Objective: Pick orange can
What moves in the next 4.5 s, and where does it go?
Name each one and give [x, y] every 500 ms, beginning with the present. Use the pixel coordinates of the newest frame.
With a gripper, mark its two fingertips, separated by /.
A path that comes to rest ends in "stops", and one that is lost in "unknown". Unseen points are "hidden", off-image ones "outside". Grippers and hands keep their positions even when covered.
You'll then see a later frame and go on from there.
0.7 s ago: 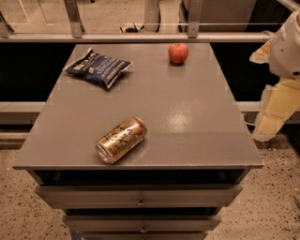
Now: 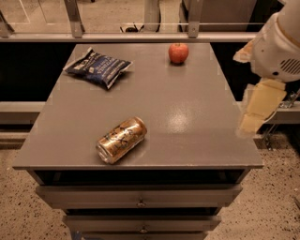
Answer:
orange can: [121, 140] [121, 140] [121, 140] [121, 140] [121, 140] [120, 141] [115, 143] [125, 133] [133, 123] [138, 116]
robot gripper: [241, 135]/[234, 58] [208, 131]/[199, 57] [176, 141]/[159, 68] [160, 154]/[138, 83] [149, 164]/[126, 96] [140, 166]/[120, 109] [128, 155]/[120, 126] [137, 146]/[131, 116] [146, 136]/[140, 106] [152, 130]/[145, 99]

